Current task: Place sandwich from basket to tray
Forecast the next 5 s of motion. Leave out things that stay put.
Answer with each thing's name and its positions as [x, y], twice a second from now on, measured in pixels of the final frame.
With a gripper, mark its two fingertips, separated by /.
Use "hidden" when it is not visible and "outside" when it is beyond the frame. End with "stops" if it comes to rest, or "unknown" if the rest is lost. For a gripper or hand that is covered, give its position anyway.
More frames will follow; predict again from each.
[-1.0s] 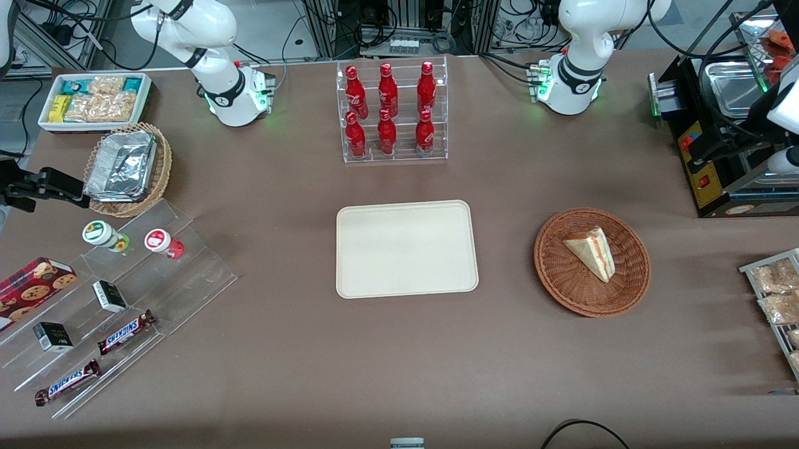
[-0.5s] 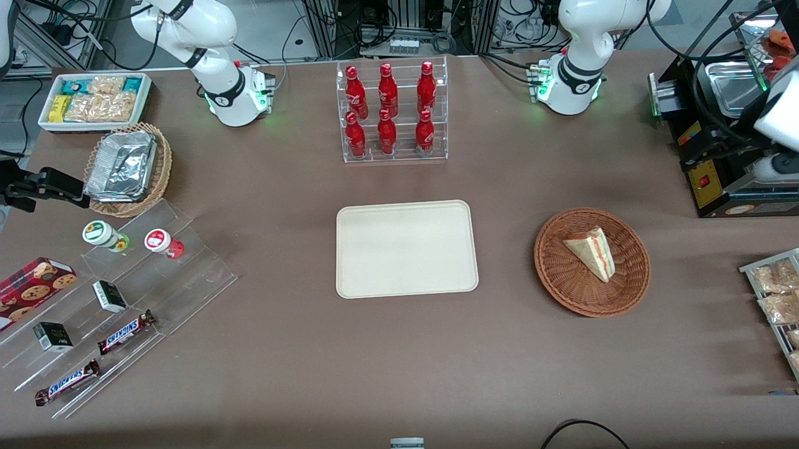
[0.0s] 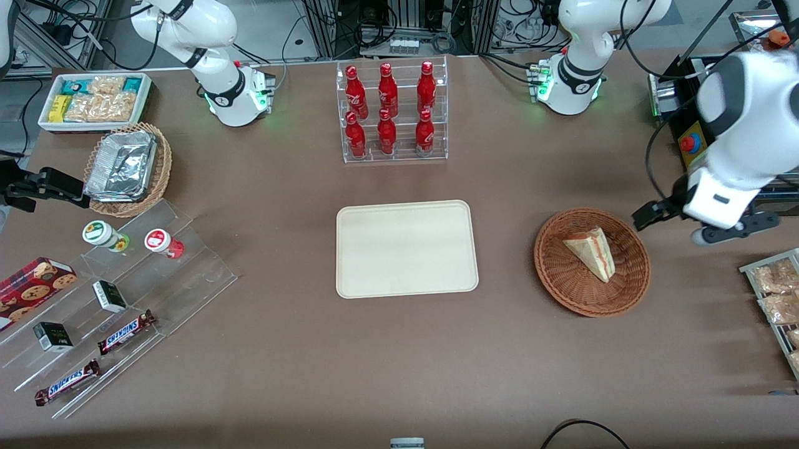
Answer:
triangular sandwich: [593, 252] [593, 253] [593, 257] [593, 257] [593, 257] [569, 256] [545, 255] [469, 257] [413, 262] [404, 256] [403, 253]
gripper: [639, 227]/[679, 216] [599, 244]/[629, 227] [587, 246]/[615, 229] [581, 246]/[609, 229] [582, 244]/[600, 233] [598, 240]/[607, 234] [567, 226]/[574, 224] [466, 231]/[473, 230] [413, 241]/[419, 241] [401, 238]/[407, 238] [402, 237]/[407, 236]

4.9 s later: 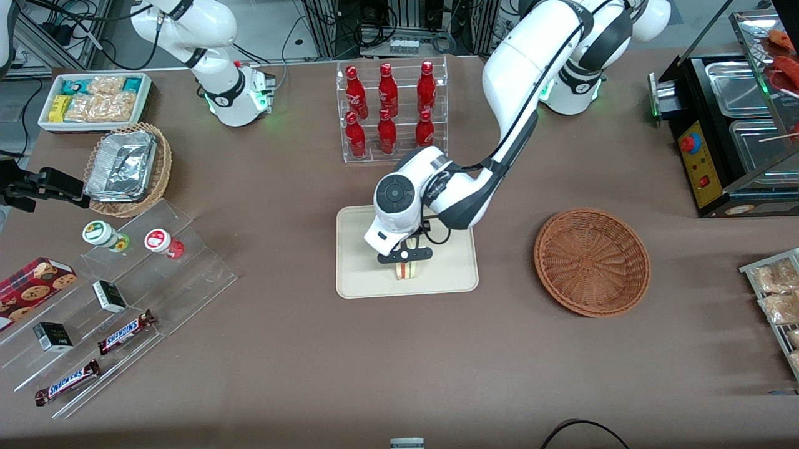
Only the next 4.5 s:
gripper: [402, 237]/[407, 237] [394, 238]/[411, 236] [407, 235]/[447, 226] [502, 204]/[550, 189] [594, 193]/[647, 182] [640, 188]/[696, 180] [661, 187]/[714, 180] [662, 174]/[714, 168] [650, 162]/[704, 158] [646, 159]/[700, 156]

